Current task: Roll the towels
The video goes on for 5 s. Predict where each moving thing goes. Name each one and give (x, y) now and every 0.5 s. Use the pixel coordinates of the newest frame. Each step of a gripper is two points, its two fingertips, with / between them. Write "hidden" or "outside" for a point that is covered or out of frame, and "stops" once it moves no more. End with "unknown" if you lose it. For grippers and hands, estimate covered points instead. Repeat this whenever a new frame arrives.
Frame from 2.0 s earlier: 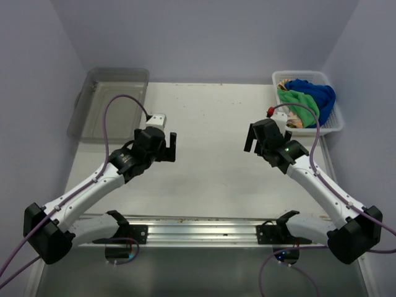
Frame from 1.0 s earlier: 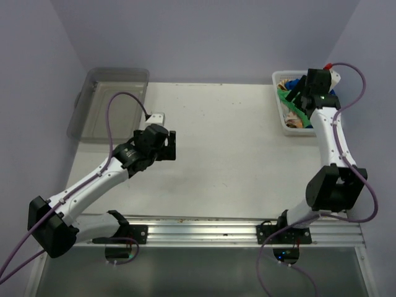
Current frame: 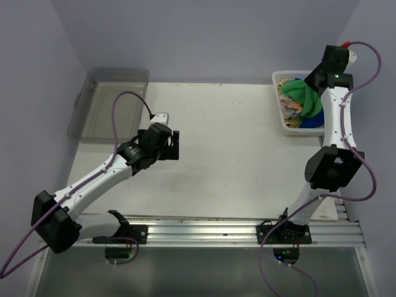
green towel: (303, 99) (308, 92) (313, 87) (311, 88) (272, 93) (228, 147) (233, 146) (232, 146) (225, 145) (215, 147) (212, 148)
orange and white printed towel: (291, 106) (286, 98) (287, 93) (289, 92) stops
robot's left gripper: (153, 150)/(176, 151) (154, 150)/(177, 151) (155, 150)/(177, 151) (155, 151)/(177, 152) (152, 150)/(175, 150) (139, 142)/(162, 139) (172, 156)/(190, 158) (206, 145)/(223, 149) (200, 150)/(200, 150) (167, 143)/(182, 145) (201, 138)/(210, 142)
robot's right gripper: (311, 83)/(311, 83) (327, 58)/(327, 58) (340, 36)/(340, 36) (330, 45)/(330, 45) (278, 44)/(278, 44) (209, 137)/(222, 136) (253, 131)/(266, 135) (257, 141)/(269, 146) (253, 145)/(266, 151) (244, 150)/(256, 155) (245, 149)/(258, 153)

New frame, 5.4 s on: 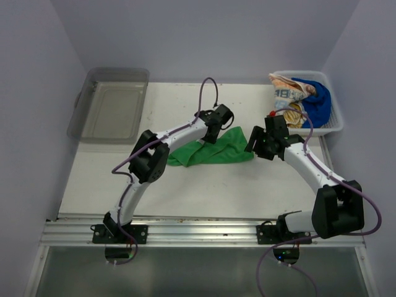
green towel: (209, 149) (208, 149) (206, 150) (205, 150) (206, 150) (208, 146) (211, 143) (212, 141) (212, 149) stops
robot's left gripper: (202, 138)/(208, 140) (203, 141)/(205, 142) (198, 135)/(198, 135) (178, 130)/(178, 130) (179, 133)/(179, 133) (178, 131)/(178, 131) (167, 75)/(167, 75) (155, 147)/(155, 147) (156, 144)/(156, 144) stops
robot's right gripper: (246, 150)/(258, 155) (246, 150)/(258, 155) (241, 152)/(253, 156) (232, 140)/(243, 144) (233, 143)/(241, 145) (239, 143)/(239, 143) (259, 94)/(259, 94) (262, 164)/(272, 168) (259, 157)/(269, 161) (256, 180)/(264, 185) (256, 180)/(263, 186)

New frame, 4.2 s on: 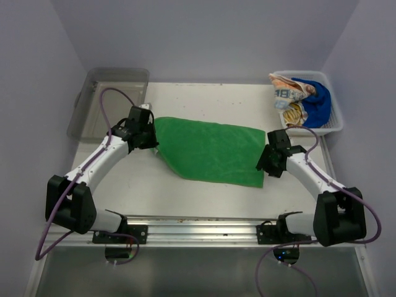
green towel: (212, 152) (212, 152) (212, 152) (218, 136) (225, 121) (225, 115) (215, 144) (216, 165) (214, 163) (217, 154) (220, 151)
robot's left gripper: (156, 144)/(156, 144) (156, 144)/(156, 144) (156, 144)/(156, 144) (157, 144)/(157, 144) (155, 99)/(155, 99) (127, 71)/(127, 71) (98, 102)/(98, 102) (144, 124)/(144, 124) (163, 122)/(163, 122) (162, 114)/(162, 114) (165, 113)/(165, 113)
robot's right gripper: (259, 169)/(269, 174) (255, 179)/(262, 185) (256, 181)/(264, 188) (259, 183)/(259, 183) (285, 114)/(285, 114) (316, 98)/(316, 98) (341, 135)/(341, 135) (289, 154)/(289, 154) (277, 143)/(277, 143) (281, 130)/(281, 130) (286, 128)/(286, 128)

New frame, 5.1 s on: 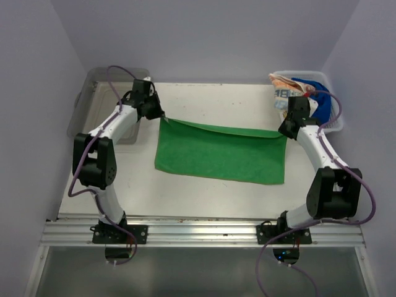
green towel: (221, 152) (220, 156) (219, 160) (219, 161) stops
robot's left gripper: (164, 115)/(164, 115) (158, 143)/(158, 143) (157, 155)/(157, 155) (157, 154)/(157, 154) (158, 153)/(158, 153) (158, 163)/(158, 163) (153, 166)/(161, 163) (170, 148)/(170, 148) (167, 167)/(167, 167) (165, 161)/(165, 161) (166, 163)/(166, 163)
robot's right gripper: (286, 133)/(286, 133) (283, 161)/(283, 161) (279, 176)/(279, 176) (279, 178)/(279, 178) (283, 173)/(283, 173) (282, 178)/(282, 178) (277, 174)/(288, 182) (275, 162)/(275, 163) (274, 171)/(274, 171) (279, 164)/(279, 164) (278, 160)/(286, 165)

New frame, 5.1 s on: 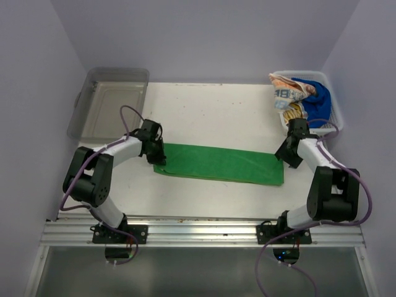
green towel: (219, 164) (219, 164) (219, 164) (220, 163) (215, 163) (211, 163) (207, 163) (204, 163) stops
robot's left gripper: (165, 163)/(165, 163) (161, 161)/(161, 161) (161, 161)/(161, 161) (173, 162)/(173, 162) (185, 167)/(185, 167) (169, 164)/(169, 164) (172, 169)/(172, 169) (169, 168)/(169, 168) (168, 169)/(168, 169) (165, 162)/(165, 162) (173, 160)/(178, 159)
robot's right gripper: (280, 160)/(289, 166) (275, 168)/(285, 174) (277, 170)/(277, 170) (284, 158)/(284, 158) (258, 144)/(258, 144) (221, 147)/(221, 147) (190, 151)/(190, 151) (182, 156)/(182, 156) (173, 158)/(180, 157) (201, 146)/(207, 146) (208, 158)/(213, 157)

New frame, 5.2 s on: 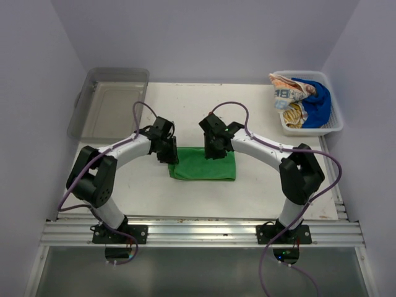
robot's left gripper: (174, 163)/(178, 162) (174, 160)/(174, 160) (166, 160)/(173, 159) (178, 163)/(178, 163) (179, 167)/(179, 167) (192, 135)/(192, 135) (188, 147)/(188, 147) (190, 143)/(190, 143) (188, 133)/(188, 133) (180, 158)/(180, 158) (184, 171)/(184, 171)
robot's right gripper: (208, 157)/(213, 157) (208, 157)/(213, 157) (214, 156)/(219, 156) (226, 149)/(228, 149) (230, 154)/(230, 154) (225, 181)/(225, 181) (215, 147)/(215, 147) (218, 140)/(218, 140) (221, 135)/(222, 135) (219, 157)/(220, 158) (217, 159)/(218, 159)

